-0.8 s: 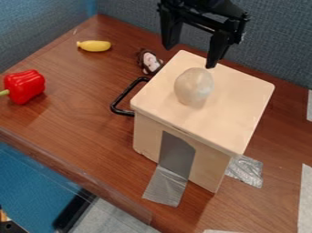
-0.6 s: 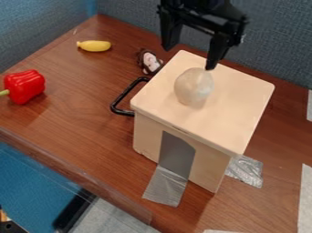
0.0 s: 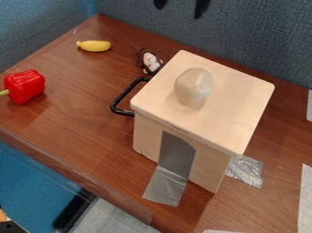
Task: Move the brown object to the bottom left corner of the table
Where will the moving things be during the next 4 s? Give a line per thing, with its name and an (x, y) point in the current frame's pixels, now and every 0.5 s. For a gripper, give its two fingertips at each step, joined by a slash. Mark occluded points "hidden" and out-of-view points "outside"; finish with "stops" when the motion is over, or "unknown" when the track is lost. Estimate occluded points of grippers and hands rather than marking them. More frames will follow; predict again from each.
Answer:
brown plush monkey: (149, 62) (149, 62) (149, 62) (148, 62) (134, 64) (127, 57) (106, 89) (82, 117) (70, 131)
black robot gripper: (159, 9)/(197, 18) (137, 35)/(170, 44) (127, 56)/(158, 63) (133, 64)/(157, 66) (131, 67)/(145, 68) (123, 61)/(137, 62) (98, 93)/(116, 95) (72, 118)/(93, 122) (52, 116)/(87, 124)

